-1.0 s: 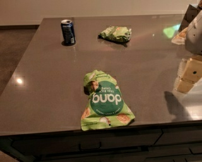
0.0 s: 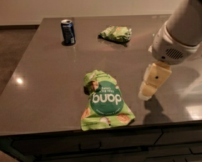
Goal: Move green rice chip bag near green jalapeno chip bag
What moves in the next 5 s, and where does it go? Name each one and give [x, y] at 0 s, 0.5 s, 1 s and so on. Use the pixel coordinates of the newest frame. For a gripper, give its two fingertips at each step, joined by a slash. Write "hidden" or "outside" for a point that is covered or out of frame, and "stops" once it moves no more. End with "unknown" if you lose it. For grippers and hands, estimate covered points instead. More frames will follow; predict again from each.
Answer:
green Dang rice chip bag: [106, 102] [106, 102] [106, 102] [106, 101] [106, 100] [104, 93] [103, 83] [110, 68] [117, 51] [122, 48] [126, 47]
robot gripper: [145, 97]/[142, 98] [122, 97]/[120, 99] [102, 97]/[103, 99] [96, 101]/[100, 100] [95, 103]/[102, 97] [95, 94]/[101, 91] [95, 84]/[100, 82] [103, 69]/[107, 66] [111, 52]/[116, 50] [116, 49]/[120, 47] [119, 48]/[124, 46]

